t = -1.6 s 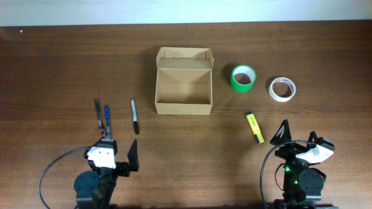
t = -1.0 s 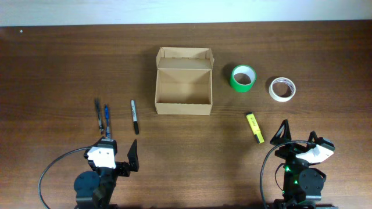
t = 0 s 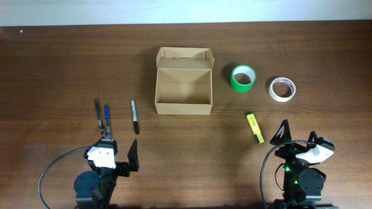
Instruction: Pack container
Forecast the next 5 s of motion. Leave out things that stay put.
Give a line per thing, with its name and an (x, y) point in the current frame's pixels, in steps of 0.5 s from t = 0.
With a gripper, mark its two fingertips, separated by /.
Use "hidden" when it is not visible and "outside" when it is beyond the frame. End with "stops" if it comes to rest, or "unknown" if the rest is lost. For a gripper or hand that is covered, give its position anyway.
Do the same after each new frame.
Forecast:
green tape roll: (243, 78) (243, 78) (243, 78) (243, 78) (243, 78) (243, 78) (243, 78) (243, 78) (245, 82) (244, 83) (223, 63)
robot's left gripper: (106, 139)/(135, 141) (105, 134)/(135, 138) (95, 120)/(128, 123) (91, 64)/(124, 68) (95, 65)/(125, 67) stops
robot's right gripper: (286, 122)/(312, 132) (286, 122)/(312, 132) (280, 121)/(306, 128) (284, 114)/(316, 121) (282, 66)/(316, 71) (260, 62)/(286, 71) (252, 73)/(275, 78) (248, 80)/(267, 83) (253, 85)/(258, 86) (255, 85)/(256, 85) (234, 52)/(235, 52)

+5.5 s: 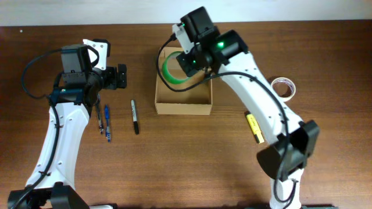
green tape roll: (177, 68) (176, 80) (174, 86) (171, 91) stops
white masking tape roll: (282, 89) (282, 89) (282, 89) (282, 89) (282, 89) (282, 89) (282, 89) (283, 90) (281, 93) (258, 64) (217, 64)
robot's right gripper: (188, 61)/(188, 61) (185, 75)/(185, 75) (180, 84)/(180, 84) (181, 88)/(182, 87) (188, 59)/(204, 49) (286, 48)/(308, 53) (290, 80)/(308, 88) (284, 95)/(301, 102) (292, 100)/(292, 101) (277, 73)/(277, 73) (203, 62)/(203, 62)

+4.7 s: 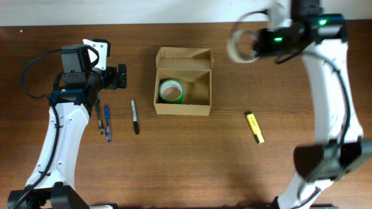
white masking tape roll: (244, 46) (199, 75) (176, 81) (173, 87) (173, 91) stops
robot's right gripper: (255, 48)/(255, 48) (191, 76)/(192, 76) (184, 75)/(184, 75) (180, 81)/(180, 81) (180, 87)/(180, 86) (178, 87)/(186, 80) (241, 32)/(262, 23) (253, 102)/(271, 100) (248, 127)/(264, 126) (246, 121)/(262, 119) (248, 127)/(260, 126)

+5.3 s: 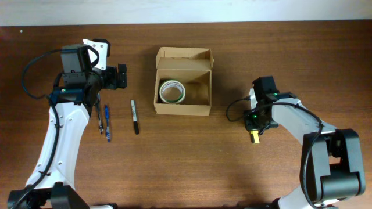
yellow highlighter: (253, 127) (254, 84) (194, 80) (186, 95) hidden hidden hidden hidden hidden hidden hidden
robot's left gripper: (95, 67)/(125, 69) (95, 67)/(125, 69) (95, 67)/(125, 69) (95, 67)/(125, 69) (95, 67)/(125, 69) (95, 67)/(125, 69) (95, 67)/(125, 69) (95, 67)/(125, 69) (95, 67)/(125, 69) (96, 67)/(126, 70) (116, 92)/(136, 93)
robot's right gripper: (253, 126)/(254, 126) (252, 83)/(254, 83) (190, 79)/(190, 77) (181, 95)/(182, 94) (180, 100)/(180, 99) (182, 108)/(183, 101) (181, 107)/(184, 96) (172, 92)/(179, 78) (173, 90)/(183, 76) (239, 42)/(266, 37) (282, 37)/(310, 42)

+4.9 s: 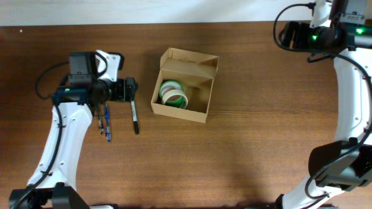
dark grey pen: (99, 116) (99, 116) (99, 116) (99, 116) (99, 116) (99, 116) (99, 116) (99, 116) (95, 117) (94, 107) hidden
robot's left gripper: (116, 84)/(137, 87) (108, 112)/(128, 109) (96, 121)/(115, 116) (88, 122)/(105, 116) (89, 120)/(106, 114) (92, 117)/(108, 112) (89, 115)/(107, 110) (85, 116)/(102, 111) (88, 118)/(101, 114) (98, 117)/(98, 117) (123, 74)/(123, 75)

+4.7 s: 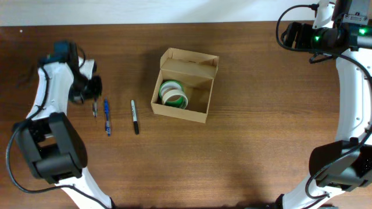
dark grey pen: (95, 100) hidden hidden hidden hidden (188, 108) stops
robot's left gripper: (98, 97)/(98, 97) (154, 75)/(154, 76) (180, 87)/(180, 87) (183, 101)/(183, 102) (187, 96)/(185, 109) (181, 75)/(182, 86) (101, 79)/(115, 83) (111, 119)/(123, 118) (104, 114)/(116, 113) (100, 116)/(110, 114) (106, 117)/(107, 117)

